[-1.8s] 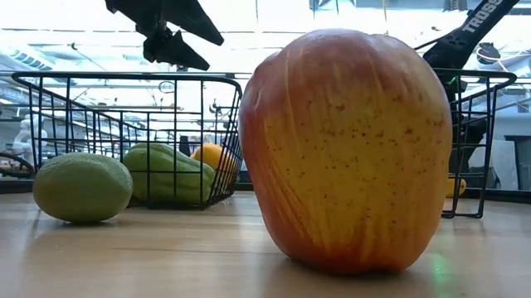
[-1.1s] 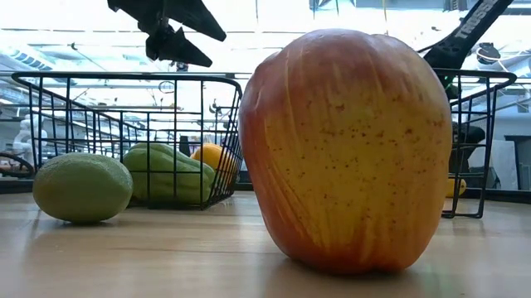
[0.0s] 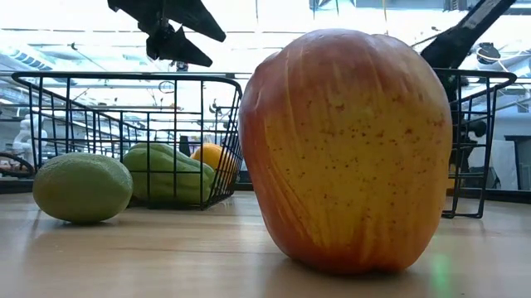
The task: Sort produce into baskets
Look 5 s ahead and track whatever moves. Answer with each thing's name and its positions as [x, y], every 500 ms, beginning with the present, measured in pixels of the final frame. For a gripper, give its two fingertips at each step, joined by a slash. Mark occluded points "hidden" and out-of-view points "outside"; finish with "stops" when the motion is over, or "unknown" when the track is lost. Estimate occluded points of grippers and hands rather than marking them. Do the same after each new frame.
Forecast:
robot's left gripper: [212, 63]/[224, 38] [216, 57]/[229, 29] [220, 52]/[233, 21] [219, 52]/[232, 22] [220, 52]/[232, 20] [219, 52]/[231, 21] [218, 53]/[231, 25] [214, 52]/[229, 30] [213, 58]/[230, 40] [211, 61]/[228, 44] [203, 64]/[219, 49]
robot's right gripper: [440, 183]/[454, 173] [394, 116]/[407, 126] [358, 74]/[365, 92] [358, 111]/[368, 122] [359, 119]/[373, 129] [352, 100]/[354, 96] [358, 130]/[358, 126] [362, 137]/[363, 135] [368, 139]/[370, 139] [380, 140]/[383, 140] [377, 122]/[387, 123]

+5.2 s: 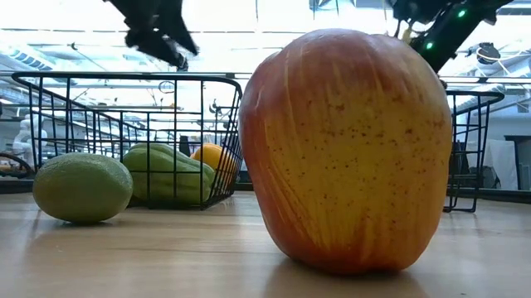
black wire basket: [133, 139] [133, 139] [133, 139] [141, 137] [164, 141] [168, 140] [169, 140] [177, 142] [187, 144] stops
green ridged squash: [168, 175] [168, 175] [169, 174] [177, 172] [203, 175] [209, 175] [210, 175] [214, 175] [219, 175] stops
yellow-orange pepper: [212, 167] [212, 167] [212, 167] [218, 165] [232, 168] [234, 168] [235, 168] [237, 168] stops
orange carrot: hidden hidden hidden [129, 189] [150, 191] [154, 191] [155, 190] [161, 190] [168, 190] stops
green cucumber: hidden hidden hidden hidden [148, 182] [152, 182] [153, 182] [159, 182] [167, 182] stops
robot's left gripper: [184, 66]/[199, 54] [91, 89]/[102, 86] [73, 99]/[86, 98] [71, 112]/[82, 111] [82, 112]/[92, 109] [34, 110]/[25, 93] [54, 133]/[44, 128] [90, 122]/[91, 121] [56, 124]/[47, 123] [29, 103]/[4, 86] [43, 91]/[20, 65]
robot's right gripper: [377, 108]/[391, 112] [377, 69]/[384, 83] [377, 59]/[380, 75] [378, 57]/[380, 73] [378, 57]/[380, 73] [379, 57]/[381, 74] [378, 57]/[380, 73] [378, 56]/[380, 73] [390, 46]/[385, 69] outside/[434, 5] outside/[517, 45]

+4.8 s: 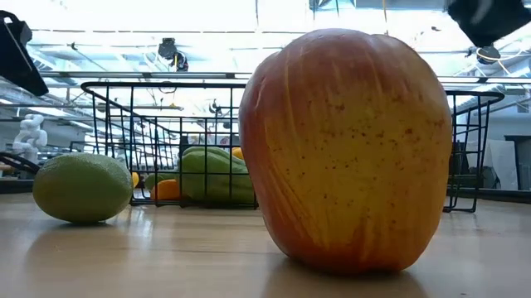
pale beige potato: hidden hidden hidden hidden hidden hidden hidden [237, 96] [247, 139] [252, 166] [252, 166]
robot's left gripper: [43, 95]/[21, 74] [43, 89]/[19, 61] [43, 89]/[19, 61] [43, 89]/[19, 61] [43, 89]/[19, 61] [43, 89]/[18, 61] [47, 68]/[11, 30] [68, 52]/[42, 26] [118, 51]/[121, 44] [128, 52]/[138, 59] [97, 86]/[113, 86]
robot's right gripper: outside/[481, 28] outside outside outside outside outside outside [233, 79]/[235, 86] [248, 26]/[247, 45] outside/[300, 10] outside/[335, 9]

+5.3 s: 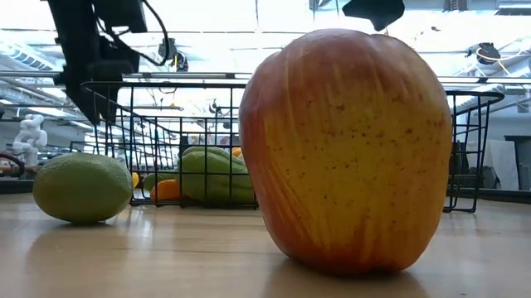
large yellow lemon: [124, 180] [124, 180] [124, 180] [124, 180] [123, 179] [118, 153] [121, 90] [171, 30] [203, 0] [197, 0] [197, 0]
robot's left gripper: [97, 124]/[111, 124] [95, 145]/[110, 150] [99, 156]/[114, 166] [105, 170]/[118, 182] [114, 175]/[122, 185] [113, 162]/[121, 170] [106, 93]/[114, 96] [176, 37]/[172, 15] [213, 15]/outside [207, 8]/outside [208, 10]/outside
robot's right gripper: outside/[346, 9] outside/[345, 4] outside outside/[343, 0] outside/[343, 1] outside/[343, 1] outside/[339, 10] outside outside [205, 7]/outside outside

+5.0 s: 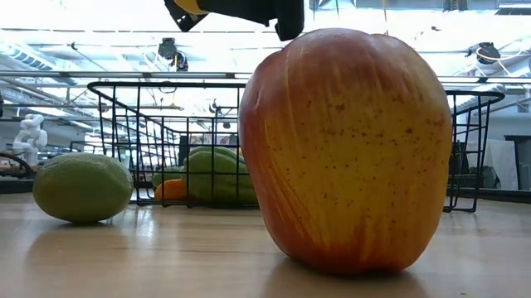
large yellow lemon: [197, 0] [238, 11] [279, 23] hidden hidden hidden hidden hidden hidden hidden hidden
robot's left gripper: [208, 10]/outside [214, 21]/outside [189, 23]/outside [171, 31]/[166, 2] [172, 17]/outside [163, 8]/outside outside outside outside outside outside
robot's right gripper: outside outside [233, 8]/outside [368, 78]/[359, 75] [385, 102]/[375, 99] outside/[366, 6] outside outside/[295, 41] [299, 1]/[289, 67] [294, 40]/[288, 87] [296, 58]/[292, 77]

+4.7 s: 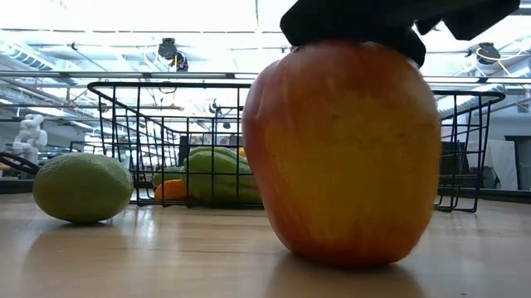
red and yellow apple: [342, 153] [355, 148] [357, 135] [344, 54] [359, 3] [387, 68] [397, 132] [396, 152] [387, 164] [369, 173] [370, 175]
large yellow lemon: hidden hidden hidden [332, 182] [332, 182] [332, 182] [332, 182] [332, 182] [333, 182] [325, 182] [318, 181]
robot's right gripper: [296, 48]/[290, 83] [296, 62]/[293, 75] [305, 38]/[304, 40] outside outside [374, 31]/[374, 31] [375, 102]/[375, 102] [374, 118]/[375, 118] [375, 123]/[376, 123] [364, 90]/[367, 94] [380, 39]/[378, 48]

